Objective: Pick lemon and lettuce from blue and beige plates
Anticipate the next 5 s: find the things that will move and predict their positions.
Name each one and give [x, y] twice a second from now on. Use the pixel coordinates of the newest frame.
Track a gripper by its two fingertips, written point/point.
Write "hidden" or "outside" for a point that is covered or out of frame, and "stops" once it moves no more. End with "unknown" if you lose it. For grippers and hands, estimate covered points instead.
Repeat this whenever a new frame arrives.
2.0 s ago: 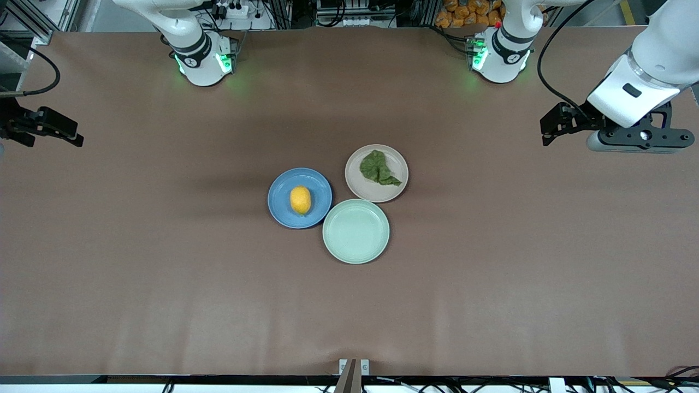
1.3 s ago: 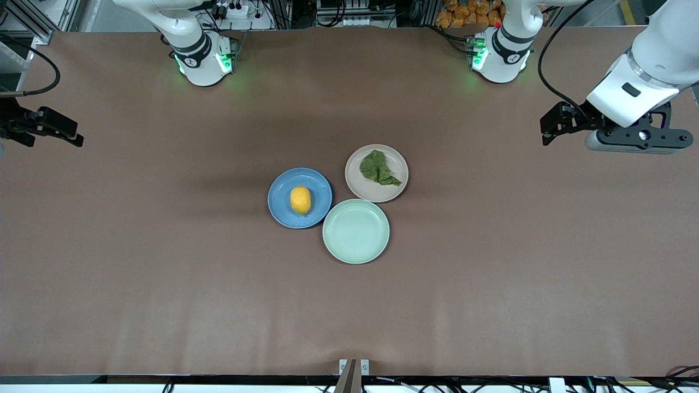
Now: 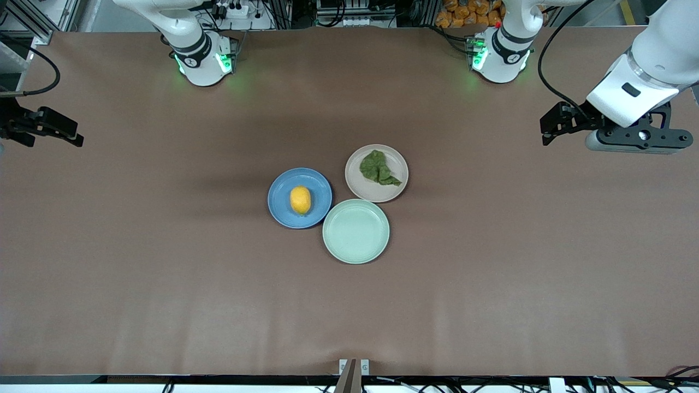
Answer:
robot's left gripper: [546, 142]/[592, 145] [546, 142]/[592, 145] [546, 142]/[592, 145] [545, 143]/[592, 146] [538, 145]/[583, 149] [496, 158]/[537, 163] [457, 165]/[495, 171] [439, 167]/[475, 175] [417, 176]/[451, 181] [384, 184]/[416, 186] [369, 182]/[398, 182]
robot's right gripper: [36, 143]/[81, 142] [36, 143]/[81, 142] [36, 143]/[81, 142] [36, 143]/[81, 142] [36, 143]/[81, 143] [36, 143]/[80, 143] [39, 143]/[84, 143] [75, 153]/[116, 152] [110, 162]/[149, 160] [153, 172]/[190, 172] [196, 191]/[232, 191]

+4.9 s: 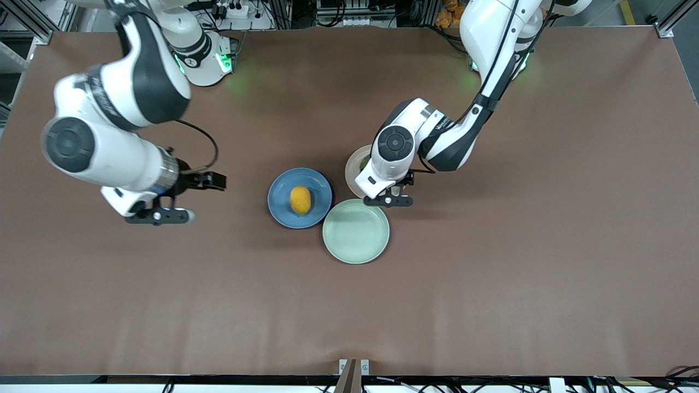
yellow lemon: [300, 200] [300, 200] [300, 200] [300, 200] [300, 200] [300, 200] [300, 200] [300, 201] [300, 201] [297, 203] [286, 210]
green lettuce leaf: [378, 168] [378, 168] [378, 168] [378, 168] [378, 168] [380, 171] [387, 180] [394, 189] [410, 202] [445, 219] [478, 233]
robot's left gripper: [370, 183]/[399, 184] [369, 176]/[397, 176] [370, 168]/[398, 169] [370, 167]/[397, 168] [367, 167]/[394, 168] [367, 164]/[383, 162] [371, 165]/[371, 165] [372, 176]/[373, 176] [398, 187]/[399, 187] [431, 202]/[432, 202] [477, 218]/[477, 218]
robot's right gripper: [186, 187]/[222, 187] [218, 201]/[252, 203] [240, 205]/[273, 209] [256, 204]/[286, 208] [272, 198]/[301, 203] [282, 196]/[309, 201] [289, 196]/[316, 201] [291, 197]/[318, 201] [295, 197]/[317, 200] [296, 196]/[311, 199] [285, 200]/[301, 203]

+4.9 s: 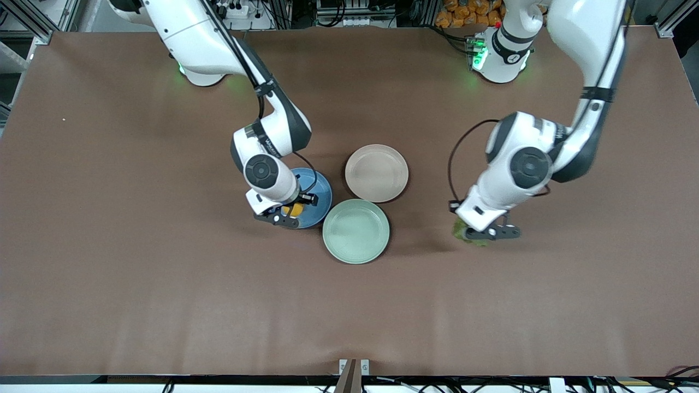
yellow lemon: [292, 207] [268, 216] [228, 222] [184, 226] [170, 228] [168, 229] [174, 226] stops
green lettuce leaf: [471, 230] [499, 239] stops
robot's left gripper: [466, 215]/[466, 214] [498, 224]/[498, 224] [499, 227]/[500, 227] [491, 225]/[503, 228] [488, 225]/[521, 232] [494, 210]/[528, 215] [501, 188]/[535, 192] [500, 175]/[535, 179] [514, 179]/[553, 184] [533, 155]/[577, 160] [550, 135]/[597, 140]
robot's right gripper: [289, 198]/[305, 201] [267, 204]/[284, 208] [228, 210]/[246, 213] [181, 214]/[200, 215] [155, 220]/[174, 218] [168, 223]/[185, 222] [171, 222]/[187, 219] [172, 223]/[187, 220] [171, 224]/[188, 221] [161, 221]/[188, 218] [148, 223]/[177, 219]

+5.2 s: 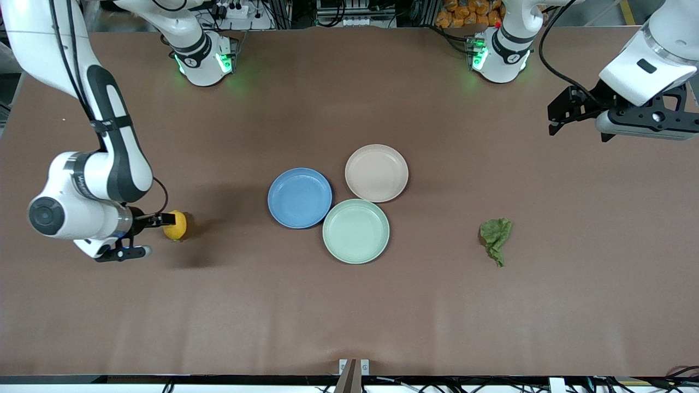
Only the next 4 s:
robot's right gripper: [143, 225]/[173, 221] [116, 216]/[149, 211] [83, 201]/[120, 197] [40, 176]/[83, 171] [24, 161]/[70, 156] [16, 151]/[63, 146] [24, 146]/[70, 143] [23, 150]/[69, 147] [29, 148]/[74, 145]

